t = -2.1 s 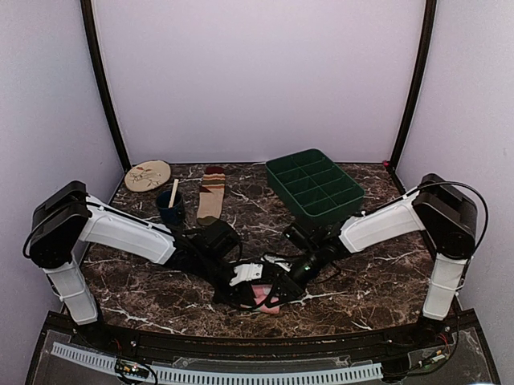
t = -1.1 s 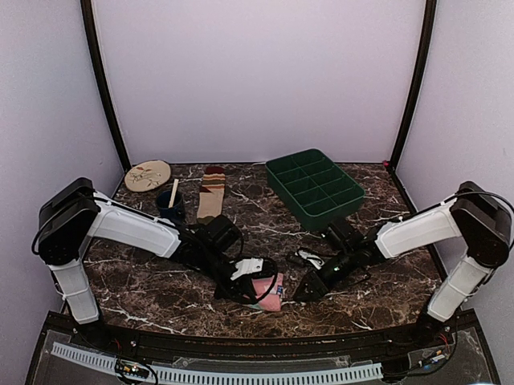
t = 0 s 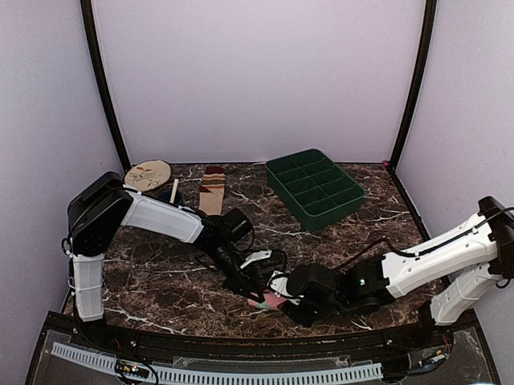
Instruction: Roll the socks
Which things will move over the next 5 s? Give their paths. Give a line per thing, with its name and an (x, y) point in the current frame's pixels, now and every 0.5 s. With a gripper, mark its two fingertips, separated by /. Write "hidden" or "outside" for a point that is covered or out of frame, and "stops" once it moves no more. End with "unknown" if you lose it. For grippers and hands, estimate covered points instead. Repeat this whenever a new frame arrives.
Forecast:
pink patterned sock: (270, 292) (266, 291) (263, 291) (260, 290) (255, 288) (252, 289) (250, 290) (252, 293) (255, 300) (256, 305) (257, 307)
left gripper: (260, 303)/(264, 301) (258, 302)/(262, 300) (257, 301)/(261, 299) (254, 299)/(258, 296) (247, 289)/(252, 285) (239, 283)/(243, 279) (230, 282)/(234, 278) (231, 298)/(235, 291) (238, 307)/(243, 297) (246, 313)/(251, 303) (250, 314)/(256, 305)
right gripper: (279, 306)/(284, 310) (268, 305)/(272, 311) (266, 304)/(270, 310) (264, 301)/(268, 308) (260, 295)/(264, 300) (256, 298)/(260, 302) (255, 300)/(260, 304) (257, 300)/(261, 303) (261, 304)/(265, 307) stops

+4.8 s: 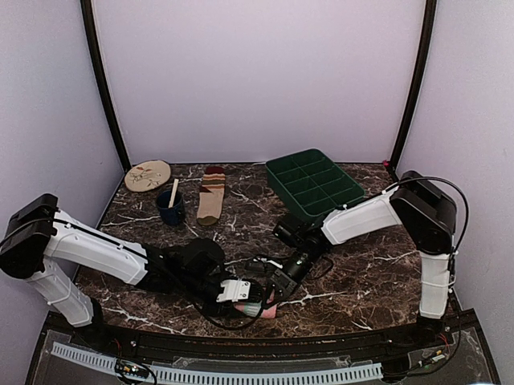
pink patterned sock: (256, 306) (259, 307) (265, 308) (269, 307) (271, 306) (270, 306) (270, 306) (268, 306) (263, 306) (261, 306) (259, 306)
left gripper: (248, 314)/(254, 305) (253, 314)/(258, 306) (258, 314)/(263, 307) (261, 313)/(265, 308) (261, 313)/(265, 309) (260, 313)/(264, 309) (260, 311)/(264, 308) (260, 311)/(264, 308) (259, 312)/(263, 309) stops
right gripper: (263, 306)/(267, 309) (265, 305)/(270, 308) (272, 306)/(277, 309) (280, 294)/(286, 298) (290, 282)/(296, 286) (295, 280)/(302, 286) (287, 296)/(295, 302) (275, 304)/(280, 313) (268, 306)/(272, 316) (266, 306)/(270, 316) (264, 305)/(268, 315)

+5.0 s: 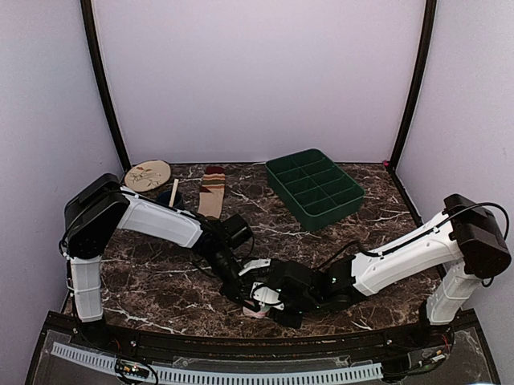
pink patterned sock: (259, 306) (258, 304) (257, 300) (256, 298) (255, 296) (259, 294) (262, 281) (265, 245) (288, 197) (312, 166) (322, 174)
left gripper: (256, 312)/(260, 309) (255, 310)/(259, 306) (253, 303)/(258, 300) (248, 299)/(252, 295) (239, 289)/(243, 285) (227, 268)/(230, 264) (225, 262)/(228, 258) (223, 261)/(226, 257) (223, 262)/(226, 258) (229, 262)/(232, 258) (237, 263)/(240, 259)
right gripper: (264, 306)/(268, 315) (263, 303)/(267, 313) (262, 300)/(266, 310) (260, 299)/(263, 307) (260, 297)/(262, 305) (264, 295)/(265, 303) (267, 281)/(269, 290) (269, 246)/(271, 254) (290, 201)/(294, 207) (312, 174)/(318, 179) (320, 183)/(326, 187)

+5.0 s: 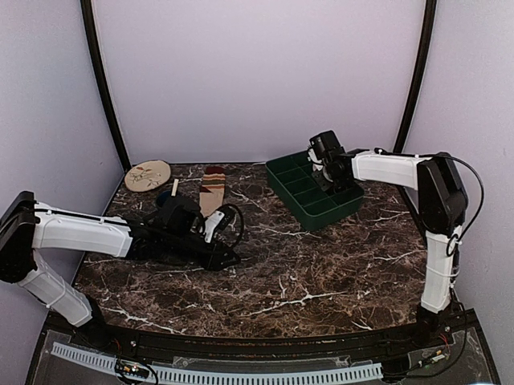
pink patterned sock: (323, 175) (326, 177) (333, 179) (340, 177) (348, 174) (356, 172) (371, 202) (385, 233) (380, 247) (384, 235) (379, 217)
green divided tray: (314, 187) (314, 187) (314, 187) (318, 192) (324, 198) (330, 205) (330, 205) (330, 205) (330, 205) (329, 205) (322, 205)
left gripper: (238, 263)/(241, 259) (244, 254)/(247, 250) (245, 253)/(249, 248) (253, 243)/(256, 238) (262, 231)/(265, 226) (271, 219)/(274, 214) (270, 194)/(272, 188) (268, 168)/(269, 162) (281, 175)/(282, 170) (279, 183)/(281, 177) (270, 201)/(273, 196)
right gripper: (320, 184)/(327, 188) (323, 188)/(329, 191) (325, 188)/(335, 190) (334, 185)/(342, 188) (345, 181)/(351, 185) (355, 177)/(359, 181) (368, 204)/(373, 208) (380, 233)/(386, 236) (373, 247)/(380, 249) (379, 235)/(386, 236) (374, 214)/(381, 216)

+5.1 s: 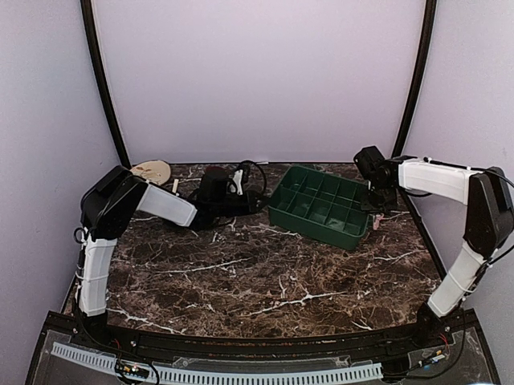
pink patterned sock: (378, 214) (377, 189) (366, 201) (357, 213) (356, 205) (360, 205) (356, 219) (353, 223) stops
green divided tray: (321, 205) (328, 210) stops
left gripper: (269, 204)/(271, 199) (278, 228)/(280, 224) (278, 225)/(281, 220) (278, 224)/(281, 219) (278, 225)/(281, 220) (277, 228)/(280, 223) (277, 228)/(280, 223) (277, 229)/(280, 224) (277, 229)/(280, 224) stops
right gripper: (373, 211)/(380, 213) (373, 189)/(381, 189) (363, 203)/(370, 202) (354, 216)/(361, 214) (356, 210)/(363, 208) (361, 211)/(368, 207) (351, 223)/(359, 219) (347, 227)/(355, 223) stops

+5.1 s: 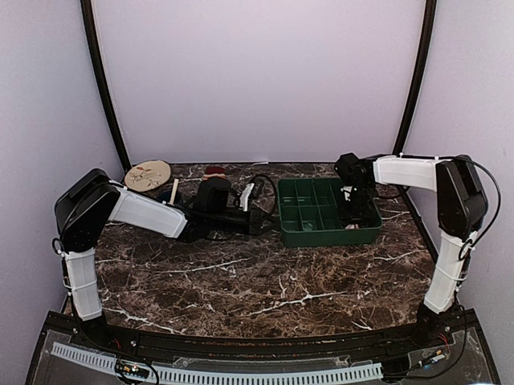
pink patterned sock: (351, 225) (348, 219) (348, 217) (348, 217) (348, 217) hidden hidden hidden hidden hidden (348, 201)
green divided tray: (328, 211) (329, 210) (329, 210) (329, 210) (329, 210) (329, 210) (329, 210) (329, 210) (329, 209) (329, 206) (329, 194)
beige striped sock: (211, 195) (211, 195) (211, 195) (211, 195) (211, 195) (211, 195) (211, 195) (211, 195) (213, 200) (217, 210) (226, 233)
left gripper: (278, 225)/(281, 220) (279, 222)/(282, 217) (274, 220)/(277, 216) (254, 220)/(258, 216) (223, 228)/(230, 226) (208, 229)/(223, 231) (209, 229)/(222, 232) (214, 229)/(222, 232) (217, 237)/(222, 238) (219, 251)/(224, 252) (224, 281)/(229, 281)
right gripper: (345, 225)/(357, 224) (346, 211)/(365, 211) (356, 202)/(377, 202) (356, 205)/(375, 205) (327, 224)/(346, 223) (315, 240)/(333, 238) (310, 248)/(328, 245) (306, 253)/(323, 249) (307, 250)/(324, 246) (311, 243)/(327, 240) (314, 228)/(331, 226)

